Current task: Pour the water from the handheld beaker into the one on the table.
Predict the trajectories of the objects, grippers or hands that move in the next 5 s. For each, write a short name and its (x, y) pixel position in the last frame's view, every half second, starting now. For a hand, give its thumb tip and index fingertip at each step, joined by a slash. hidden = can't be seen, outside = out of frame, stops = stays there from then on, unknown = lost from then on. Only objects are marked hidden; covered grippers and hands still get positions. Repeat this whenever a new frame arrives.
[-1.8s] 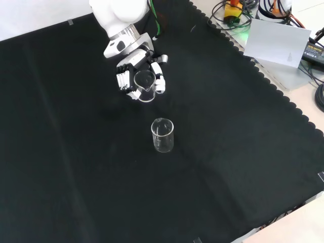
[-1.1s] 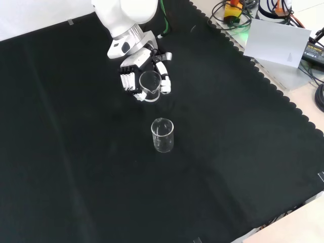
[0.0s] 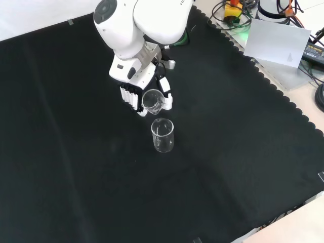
clear glass beaker: (153, 102) (155, 104) (158, 107) (160, 108) (163, 106) (165, 105) (165, 106) (165, 107) (163, 106) stops
five-fingered robot hand: (167, 107)/(144, 114) (169, 109)/(146, 116) (171, 111)/(148, 118) (173, 112)/(150, 119) (175, 109)/(152, 116) (177, 108)/(154, 115) (177, 108)/(154, 116) (176, 109)/(153, 116) (174, 108)/(151, 115) stops

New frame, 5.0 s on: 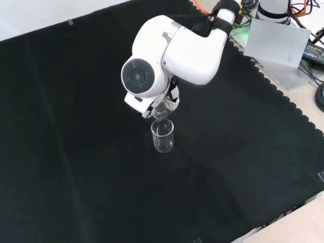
clear glass beaker: (161, 106) (162, 107) (163, 108) (163, 108) (165, 109) (167, 109) (168, 109) (168, 109) (167, 107) (164, 103) (161, 98)
five-fingered robot hand: (172, 107)/(149, 115) (173, 108)/(150, 116) (174, 109)/(151, 117) (174, 110)/(152, 117) (176, 110)/(154, 117) (178, 110)/(156, 118) (179, 110)/(157, 118) (180, 110)/(157, 117) (178, 108)/(156, 115) (176, 104)/(153, 111) (173, 99)/(150, 106)

